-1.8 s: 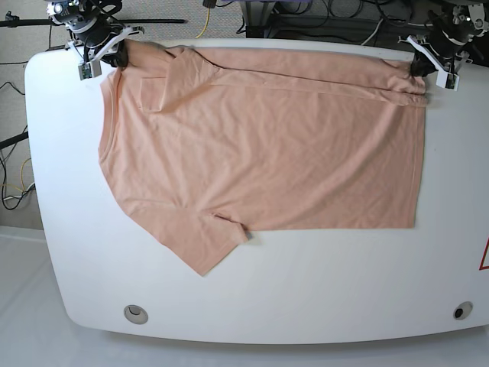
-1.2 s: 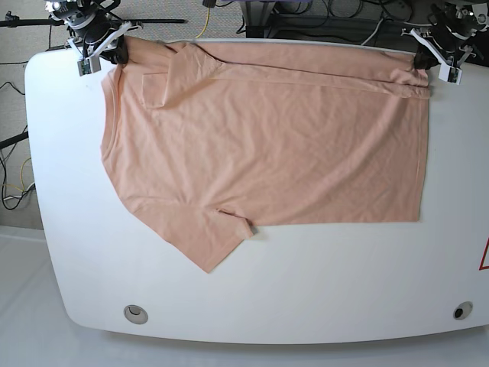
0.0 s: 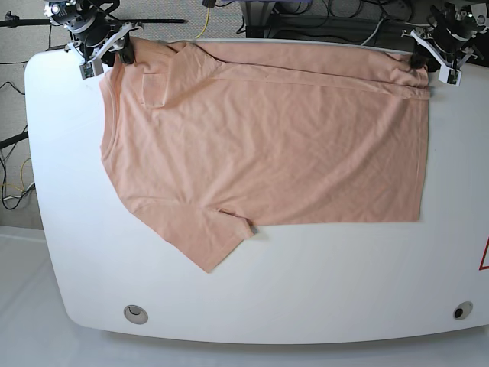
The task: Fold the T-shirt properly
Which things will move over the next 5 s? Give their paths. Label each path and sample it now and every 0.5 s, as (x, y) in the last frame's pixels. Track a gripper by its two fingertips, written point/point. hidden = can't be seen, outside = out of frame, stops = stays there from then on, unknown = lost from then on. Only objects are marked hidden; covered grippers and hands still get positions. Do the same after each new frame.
robot's left gripper: (428, 70)/(416, 67) (434, 77)/(418, 73) (449, 91)/(433, 87) (468, 132)/(452, 129) (467, 151)/(449, 148) (471, 171)/(453, 169) (454, 199)/(438, 198) (444, 226)/(428, 227) (416, 219)/(400, 219) (420, 219)/(404, 219) (421, 217)/(405, 217)
robot's right gripper: (127, 60)/(115, 62) (125, 58)/(105, 62) (124, 68)/(103, 72) (114, 103)/(93, 107) (117, 115)/(96, 119) (116, 148)/(95, 152) (132, 189)/(113, 193) (140, 233)/(122, 234) (144, 237)/(127, 238) (152, 233)/(135, 233) (151, 232)/(134, 234)

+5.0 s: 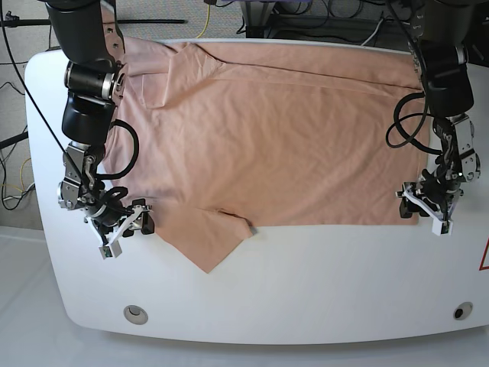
robot's left gripper: (421, 217)/(405, 217) (418, 213)/(402, 213) (417, 210)/(402, 210) (420, 207)/(405, 207) stops
robot's right gripper: (151, 232)/(134, 234) (161, 229)/(144, 232) (164, 227)/(147, 230) (168, 227)/(151, 230) (171, 223)/(154, 226) (172, 222)/(155, 225) (172, 219)/(155, 223) (173, 218)/(156, 222) stops

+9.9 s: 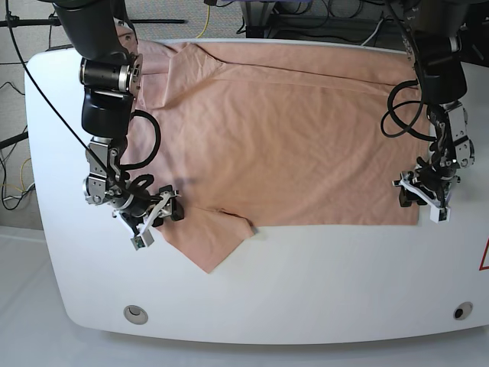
robot's right gripper: (181, 216)/(163, 221) (180, 222)/(162, 227) (174, 227)/(156, 232) (178, 225)/(160, 229) (182, 222)/(165, 227) (179, 222)/(167, 225) (179, 220)/(172, 222) (180, 221)/(168, 225) (182, 222)/(164, 227) (185, 221)/(166, 227) (186, 221)/(168, 227)

